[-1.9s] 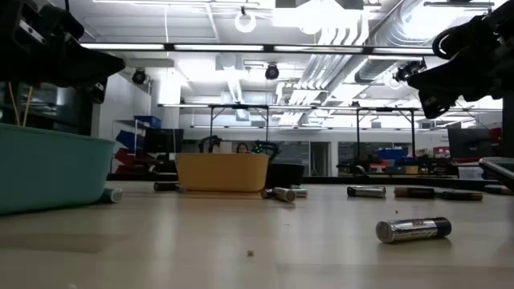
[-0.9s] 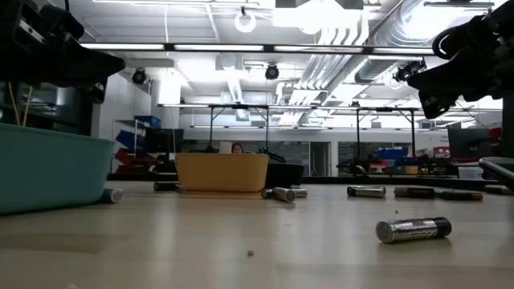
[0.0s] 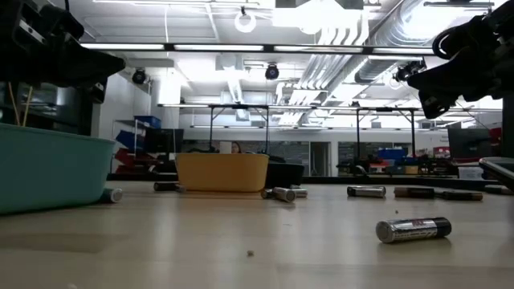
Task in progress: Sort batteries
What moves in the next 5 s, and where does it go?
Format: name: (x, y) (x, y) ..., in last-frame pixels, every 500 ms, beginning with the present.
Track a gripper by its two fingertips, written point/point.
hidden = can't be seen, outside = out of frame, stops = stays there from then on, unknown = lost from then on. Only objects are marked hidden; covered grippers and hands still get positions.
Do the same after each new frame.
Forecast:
black and copper AA battery: (414, 193) (414, 193) (414, 193) (414, 193) (414, 193) (414, 193) (400, 182) (300, 127) hidden hidden hidden
black and copper AA battery: hidden hidden hidden hidden hidden hidden hidden (333, 187) (328, 186) (323, 185) (318, 184)
small dark battery: hidden hidden hidden hidden hidden hidden (411, 192) (391, 191) hidden hidden hidden
small silver and black battery: (180, 189) (180, 189) (180, 189) (180, 189) (180, 189) (180, 189) (180, 189) (180, 189) (175, 189) (169, 189) (165, 189)
robot's right gripper: (409, 84)/(409, 84) (409, 84)/(409, 84) (399, 34)/(399, 34) (405, 118)/(405, 118) (391, 181)/(389, 182) (414, 193)/(410, 192) (411, 198)/(411, 197) (289, 116)/(290, 117) (237, 121)/(241, 125) (308, 146)/(309, 146) (315, 174)/(312, 172)

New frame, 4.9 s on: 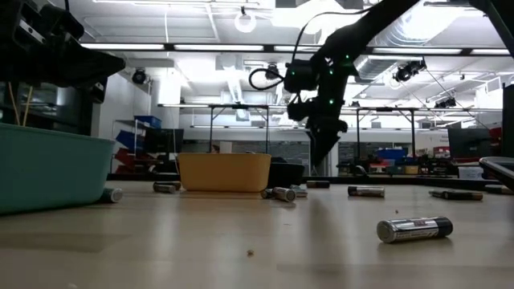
black and copper AA battery: (318, 184) (316, 184) (305, 129) (254, 120) hidden hidden hidden hidden hidden hidden hidden
black AA battery: (167, 186) (167, 186) (167, 186) (167, 186) (167, 186) (167, 186) (167, 186) (160, 181) (144, 169) (191, 129) hidden
robot's left gripper: (124, 66)/(124, 66) (124, 66)/(124, 66) (124, 66)/(124, 66) (124, 66)/(124, 66) outside (141, 68)/(141, 68) (149, 161)/(154, 160) (153, 196)/(165, 195) (130, 183)/(131, 183) (208, 113)/(209, 111) (218, 114)/(224, 106)
robot's right gripper: (315, 167)/(313, 165) (321, 200)/(321, 198) (299, 127)/(299, 128) (246, 118)/(252, 124) (237, 75)/(244, 87) (263, 65)/(268, 75) (324, 53)/(327, 61) (343, 47)/(349, 54) (340, 45)/(346, 53) (334, 42)/(340, 50) (358, 56)/(363, 64)

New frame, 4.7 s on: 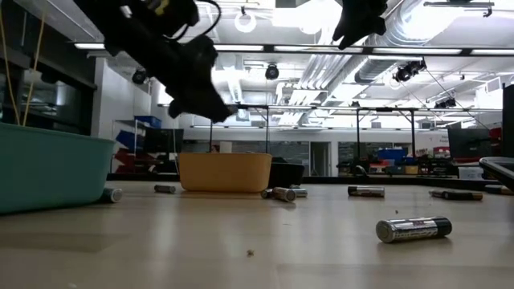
slim black and copper battery: (463, 196) (463, 196) (463, 196) (463, 196) (463, 196) (463, 196) (463, 196) (464, 196) (470, 196) (475, 197) (476, 197)
robot's left gripper: (227, 120)/(230, 115) (208, 106)/(215, 96) (205, 96)/(213, 86) (201, 99)/(208, 90) (195, 104)/(203, 96) (194, 104)/(202, 97) (194, 105)/(202, 97) (191, 106)/(200, 99) (185, 103)/(193, 96) (172, 54)/(181, 41) (171, 53)/(181, 39)
robot's right gripper: (334, 42)/(340, 50) (399, 94)/(408, 100) (448, 181)/(474, 181) (457, 200)/(480, 201) (458, 185)/(476, 184) (491, 161)/(512, 160) (478, 182)/(504, 184) (461, 200)/(485, 204) (450, 190)/(451, 190) (312, 127)/(313, 127) (235, 132)/(240, 136)

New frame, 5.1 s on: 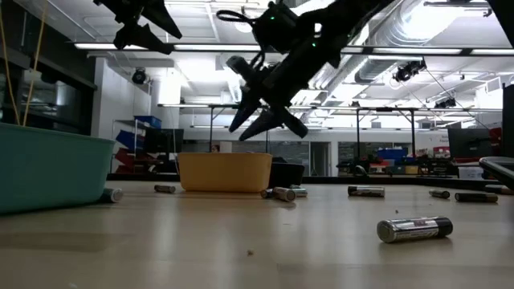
small dark battery: hidden hidden hidden (352, 174) (271, 129) hidden hidden hidden hidden hidden hidden
small dark battery: (439, 193) (439, 193) (439, 193) (439, 193) (439, 193) (439, 193) (439, 193) (439, 193) (383, 164) (265, 121) hidden
robot's left gripper: (171, 53)/(181, 39) (155, 81)/(166, 70) (156, 87)/(167, 75) (157, 87)/(167, 75) (165, 101)/(177, 86) stops
robot's right gripper: (233, 132)/(241, 139) (361, 154)/(380, 154) (363, 190)/(387, 193) (367, 190)/(369, 190) (263, 124)/(263, 125) (236, 116)/(248, 126) (396, 168)/(413, 164) (431, 186)/(461, 188) (368, 166)/(370, 167) (256, 115)/(259, 118) (318, 127)/(329, 130)

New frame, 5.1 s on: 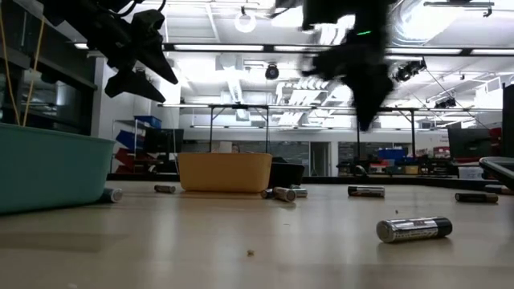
slim black and copper battery: (476, 197) (476, 197) (455, 195) (338, 147) hidden hidden hidden hidden hidden hidden hidden
black and copper AA battery: (500, 189) (500, 189) (500, 189) (500, 189) (500, 189) (500, 189) (500, 189) (496, 189) (478, 190) (471, 190) (469, 190)
robot's right gripper: (363, 131)/(370, 132) (487, 184)/(477, 184) (464, 207)/(463, 206) (277, 112)/(279, 113) (254, 103)/(262, 112) (429, 163)/(442, 157) (493, 194)/(512, 186) (485, 196)/(500, 191) (476, 198)/(492, 196) (483, 203)/(497, 197) (468, 188)/(484, 185)

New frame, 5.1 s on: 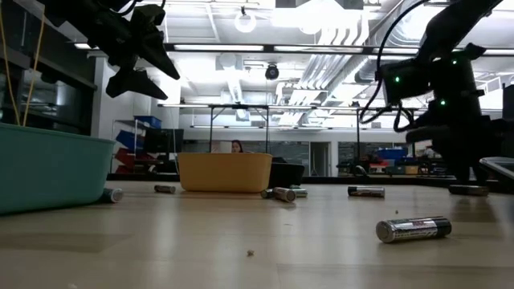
black and copper AA battery: (468, 190) (455, 190) (448, 190) hidden hidden hidden hidden hidden hidden hidden hidden
black and copper AA battery: hidden (466, 190) (466, 190) (466, 190) (466, 190) (466, 190) (466, 190) (417, 185) hidden hidden hidden
robot's left gripper: (167, 98)/(178, 80) (167, 98)/(178, 80) (167, 99)/(178, 80) (167, 99)/(178, 80) (167, 98)/(178, 80) (167, 98)/(178, 80) (168, 98)/(179, 79) (174, 91)/(186, 71) (194, 55)/(199, 31) (166, 58)/(171, 34) (161, 80)/(164, 59)
robot's right gripper: (467, 184)/(484, 181) (433, 182)/(450, 183) (439, 197)/(455, 196) (324, 137)/(326, 138) (237, 106)/(248, 115) (399, 149)/(412, 147) (458, 186)/(479, 184) (423, 188)/(425, 189) (273, 111)/(274, 113) (236, 120)/(248, 130) (303, 103)/(314, 110)

